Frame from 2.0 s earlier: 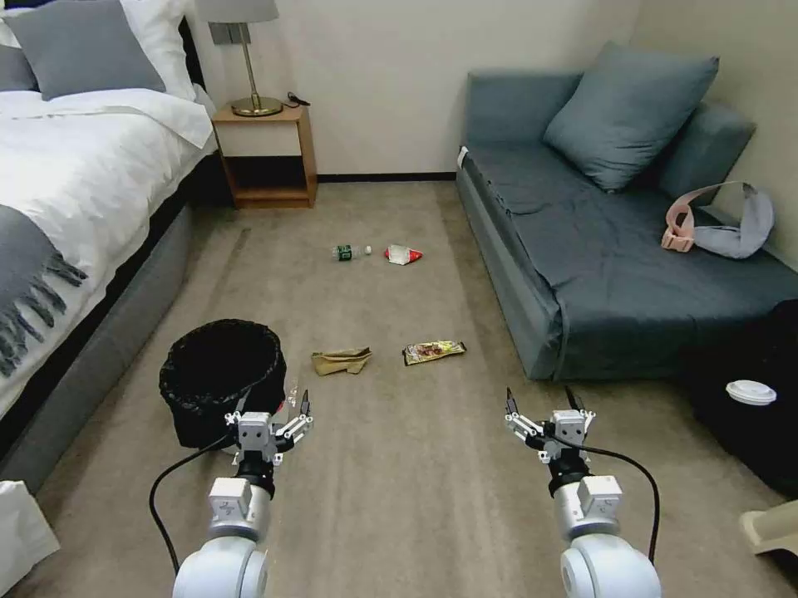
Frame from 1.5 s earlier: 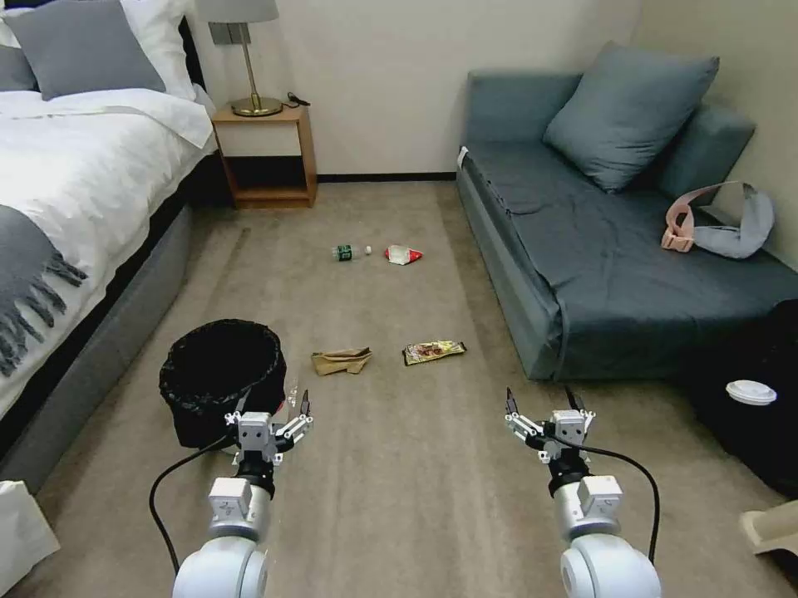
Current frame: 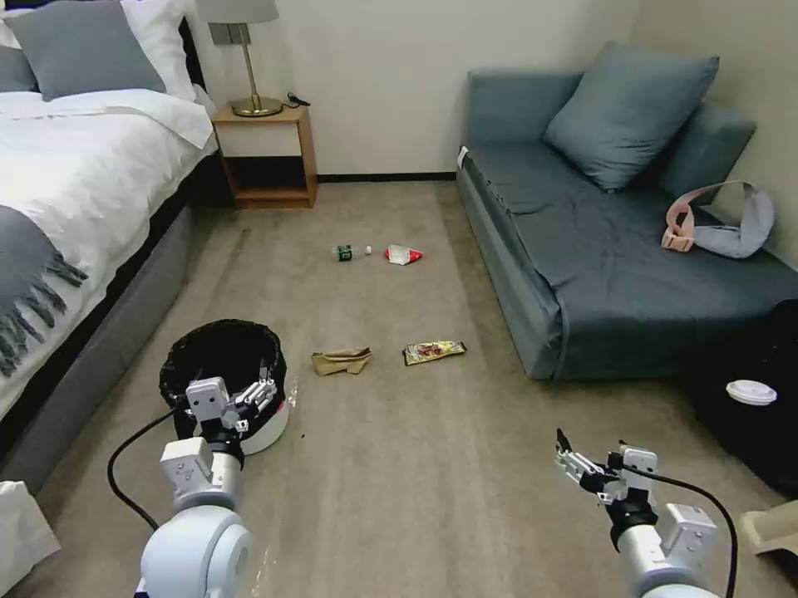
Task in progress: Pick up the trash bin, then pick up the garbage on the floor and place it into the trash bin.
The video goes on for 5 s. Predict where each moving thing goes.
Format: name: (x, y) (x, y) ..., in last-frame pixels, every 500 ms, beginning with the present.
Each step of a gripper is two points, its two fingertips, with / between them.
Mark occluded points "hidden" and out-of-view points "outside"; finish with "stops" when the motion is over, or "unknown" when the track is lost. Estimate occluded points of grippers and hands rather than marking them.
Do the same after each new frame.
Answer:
white trash bin with black liner: (226, 386) (226, 386) (226, 386) (226, 386) (226, 386) (226, 386) (223, 388) (219, 391) (225, 394) (210, 397) (188, 396)
robot's left gripper: (203, 377)/(265, 365) (187, 382)/(246, 367) (107, 358)/(166, 342) (104, 368)/(154, 355) (124, 387)/(173, 373) (144, 393)/(190, 379) (151, 403)/(196, 390) (152, 408)/(185, 399) (166, 408)/(173, 406) (152, 408)/(158, 406) (126, 396)/(129, 395)
robot's right gripper: (623, 446)/(560, 434) (619, 450)/(558, 438) (614, 451)/(555, 440) (597, 459)/(539, 449) (592, 465)/(535, 457) (599, 455)/(541, 446) (597, 456)/(538, 447) (593, 459)/(534, 450) (588, 458)/(529, 450) (584, 459)/(527, 451) (582, 461)/(525, 452)

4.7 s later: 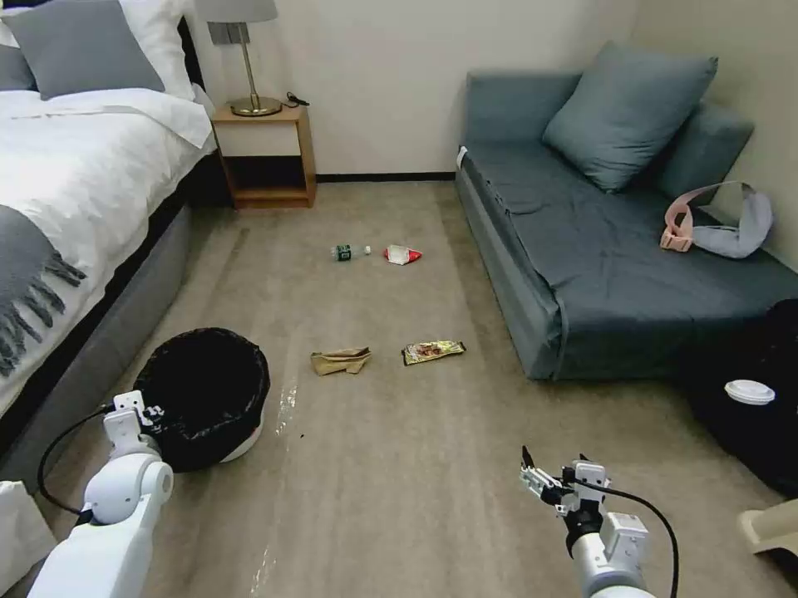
white trash bin with black liner: (202, 399) (178, 395) (151, 395) (161, 397) (168, 399) (169, 399) (169, 398) (175, 393) (179, 395) stops
crumpled brown paper bag: (340, 361) (340, 361) (340, 361) (340, 361) (340, 361) (340, 364) (339, 374) (337, 389) (334, 408) (332, 429) (328, 455)
yellow snack wrapper: (434, 353) (434, 353) (434, 353) (434, 353) (434, 353) (433, 355) (434, 363) (436, 377) (438, 395) (441, 414) (442, 438)
robot's left gripper: (142, 408)/(148, 406) (110, 383)/(113, 383) (70, 383)/(74, 382) (81, 387)/(84, 386) (96, 387)/(99, 386) (93, 388)/(97, 387) (92, 389)/(95, 388) (100, 381)/(103, 381) (107, 383)/(110, 382) stops
robot's right gripper: (583, 460)/(525, 451) (578, 461)/(522, 450) (571, 449)/(516, 439) (566, 441)/(511, 435) (564, 439)/(509, 434) (559, 443)/(505, 439) (556, 444)/(502, 442) (553, 451)/(499, 453) (545, 456)/(492, 460) (537, 456)/(484, 462) (535, 460)/(483, 466)

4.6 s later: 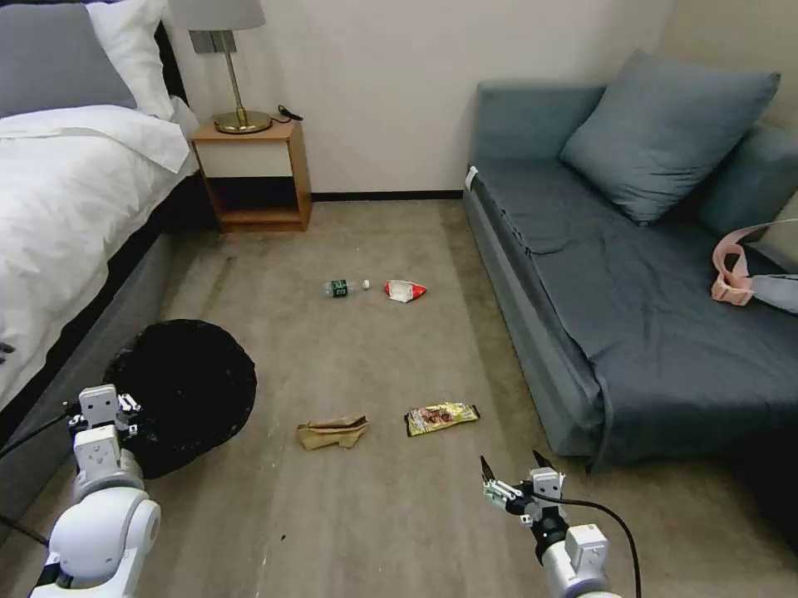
white trash bin with black liner: (180, 397) (183, 397) (185, 400) (178, 409) (172, 418) (179, 419) (188, 417) (191, 418) (195, 420) (197, 423) (196, 427)
crumpled brown paper bag: (332, 434) (327, 461) (320, 488) (319, 504) (317, 521) (317, 527) (317, 527) (317, 527) (318, 524) (320, 516) (327, 493)
yellow snack wrapper: (441, 417) (443, 444) (441, 468) (444, 482) (447, 496) stops
robot's left gripper: (108, 385)/(111, 384) (113, 385)/(116, 384) (113, 387)/(116, 386) (106, 392)/(109, 391) (105, 405)/(108, 404) (107, 413)/(110, 412) (123, 405)/(126, 404) (130, 408)/(133, 407) (128, 412)/(131, 411) (133, 412)/(136, 412) (133, 418)/(136, 418)
robot's right gripper: (536, 456)/(484, 462) (535, 461)/(483, 467) (534, 455)/(482, 462) (525, 439)/(476, 449) (502, 396)/(460, 416) (411, 392)/(377, 420) (324, 442)/(296, 484) (323, 498)/(302, 547) (333, 501)/(316, 544) (332, 511)/(325, 528) (335, 509)/(335, 510)

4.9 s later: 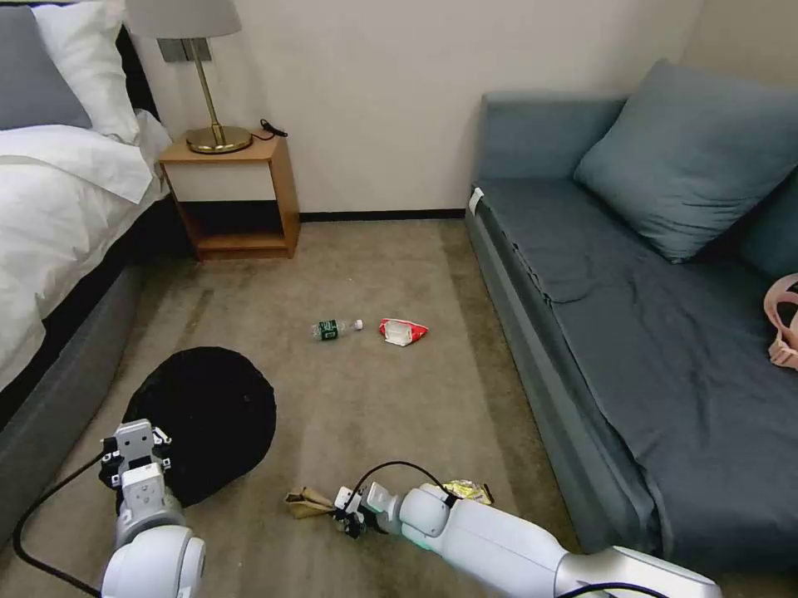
white trash bin with black liner: (197, 426) (193, 429) (194, 426) (199, 417) (208, 411) (213, 413) (213, 413) (213, 415) stops
crumpled brown paper bag: (323, 508) (342, 433) (319, 336) (251, 295) (189, 341) (213, 372) (228, 393) (218, 445) stops
robot's left gripper: (133, 417)/(136, 416) (130, 423)/(133, 422) (124, 415)/(128, 414) (136, 404)/(139, 404) (144, 403)/(147, 402) (146, 404)/(149, 403) (148, 406)/(151, 405) (147, 408)/(150, 407) stops
robot's right gripper: (332, 514)/(332, 514) (351, 454)/(351, 455) (356, 340)/(356, 340) (247, 294)/(246, 295) (197, 376)/(197, 376) (235, 391)/(235, 391) (249, 391)/(234, 403) (265, 383)/(229, 412) (319, 348)/(281, 375) (406, 381)/(373, 407) (459, 446)/(429, 475)

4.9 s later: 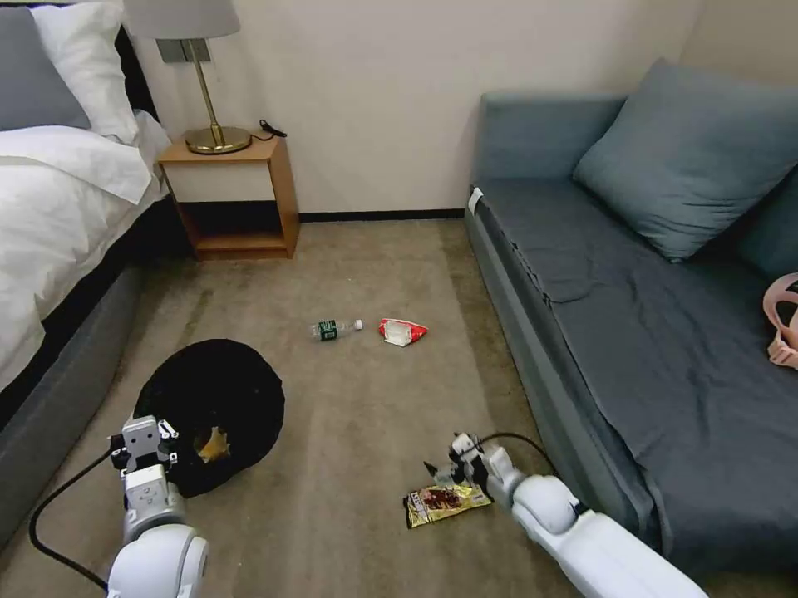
robot's left gripper: (143, 408)/(146, 408) (137, 409)/(140, 408) (140, 411)/(143, 410) (139, 414)/(142, 413) (138, 416)/(141, 415) (137, 418)/(140, 417) (135, 418)/(138, 418) (135, 420)/(138, 419) (135, 419)/(139, 418) (139, 422)/(142, 421) (140, 424)/(143, 424)
robot's right gripper: (458, 438)/(428, 466) (456, 474)/(427, 506) (460, 484)/(431, 514) (457, 489)/(431, 515) (450, 502)/(438, 516) (450, 517)/(449, 517) (449, 511)/(449, 511) (445, 498)/(444, 498) (465, 503)/(453, 516) (482, 499)/(455, 534) (492, 491)/(464, 524)

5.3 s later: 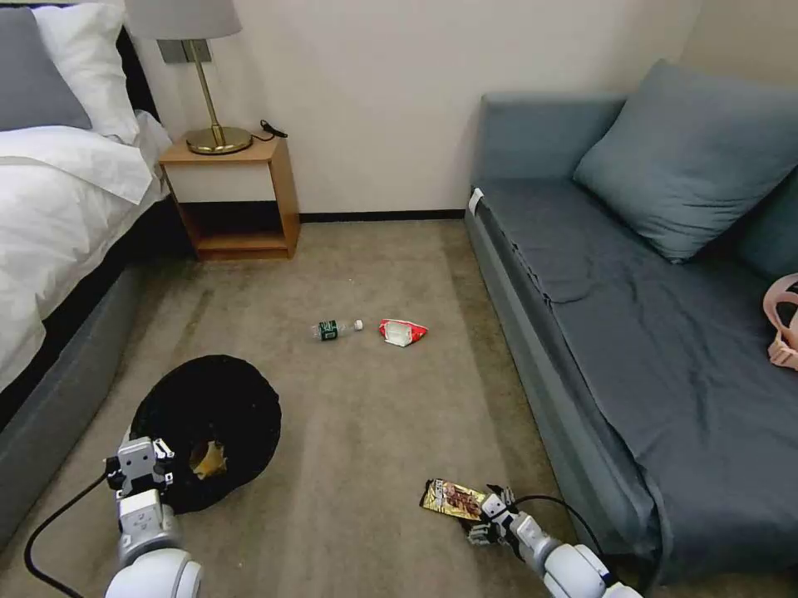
white trash bin with black liner: (204, 432) (207, 432) (209, 432) (210, 432) (209, 432) (212, 429) (218, 417) (224, 411) (225, 410) (228, 409) (232, 409)
crumpled brown paper bag: (208, 460) (211, 459) (213, 459) (214, 458) (214, 458) (218, 455) (224, 442) (231, 435) stops
yellow snack wrapper: (460, 502) (460, 498) (459, 493) (463, 488) (465, 479) (459, 457) (398, 361) (302, 322) (242, 342) (224, 364) (236, 381)
robot's left gripper: (140, 426)/(143, 425) (144, 426)/(147, 425) (148, 425)/(151, 424) (150, 425)/(153, 424) (150, 424)/(153, 423) (152, 421)/(155, 420) (158, 409)/(161, 408) (167, 401)/(170, 400) (164, 401)/(167, 400) (172, 399)/(175, 399) (180, 401)/(183, 400)
robot's right gripper: (493, 490)/(464, 522) (495, 483)/(467, 513) (488, 489)/(470, 509) (481, 497)/(473, 506) (479, 491)/(478, 492) (472, 464)/(472, 464) (425, 380)/(425, 380) (308, 334)/(308, 334) (252, 362)/(252, 362) (240, 385)/(240, 385) (252, 398)/(251, 399)

